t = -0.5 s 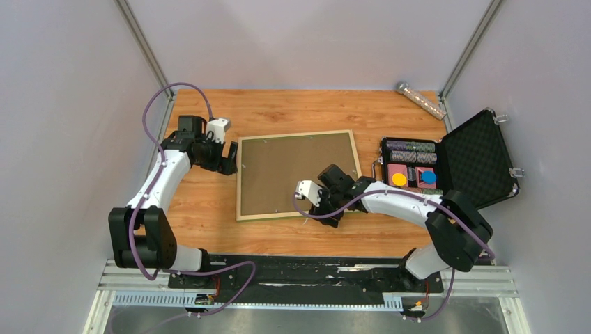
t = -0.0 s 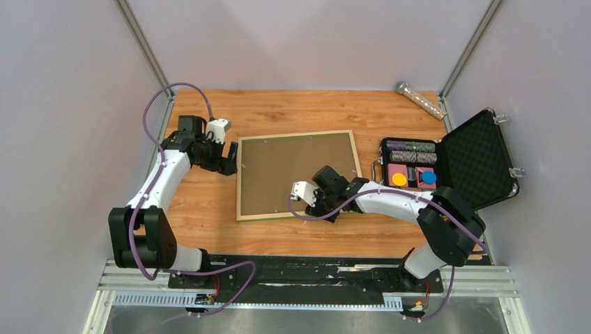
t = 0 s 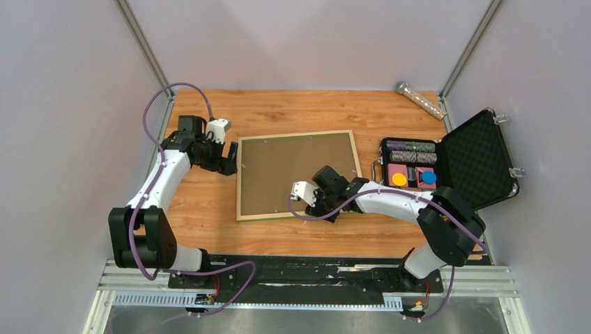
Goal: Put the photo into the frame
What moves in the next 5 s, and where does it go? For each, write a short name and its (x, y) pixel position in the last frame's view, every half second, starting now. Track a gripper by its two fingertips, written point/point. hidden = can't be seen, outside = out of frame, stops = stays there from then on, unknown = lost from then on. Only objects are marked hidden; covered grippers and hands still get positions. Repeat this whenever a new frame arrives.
green picture frame with forest photo: (297, 173) (296, 167) (294, 161) (295, 153) (295, 150) (295, 149) (294, 147) (294, 151) (295, 156) stops
robot's left gripper: (215, 164)/(236, 171) (216, 165)/(237, 174) (220, 166)/(236, 189) (249, 163)/(256, 191) (254, 143)/(260, 170) (264, 149)/(265, 161) (264, 148)/(264, 154) (259, 149)/(259, 156) (255, 155)/(255, 162) (251, 157)/(251, 164) (251, 154)/(252, 167)
robot's right gripper: (321, 219)/(323, 209) (320, 215)/(321, 211) (308, 200)/(309, 197) (303, 177)/(304, 175) (305, 169)/(306, 167) (307, 164)/(308, 162) (309, 163)/(315, 153) (324, 163)/(334, 141) (314, 170)/(321, 143) (306, 165)/(309, 149) (307, 163)/(307, 157)

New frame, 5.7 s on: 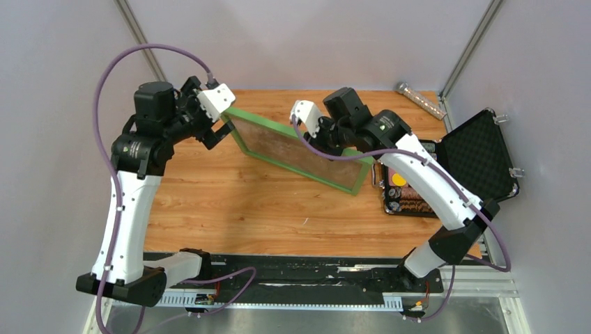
green picture frame with forest photo: (299, 150) (325, 121) (323, 123) (314, 136) (306, 150) (303, 162) (304, 165) stops
robot's left gripper: (207, 99)/(228, 126) (206, 108)/(229, 132) (211, 116)/(232, 140) (216, 120)/(236, 143) (221, 127)/(240, 148) (224, 130)/(243, 150) (224, 130)/(243, 150) (223, 132)/(242, 153) (212, 137)/(235, 155) (192, 145)/(220, 156) (185, 158)/(215, 165)
robot's right gripper: (317, 152)/(320, 146) (336, 123)/(340, 120) (339, 113)/(343, 112) (344, 113)/(347, 114) (338, 149)/(339, 151) (332, 171)/(337, 176) (332, 177)/(343, 183) (338, 178)/(355, 180) (349, 166)/(370, 163) (374, 146)/(402, 142) (379, 160)/(408, 157)

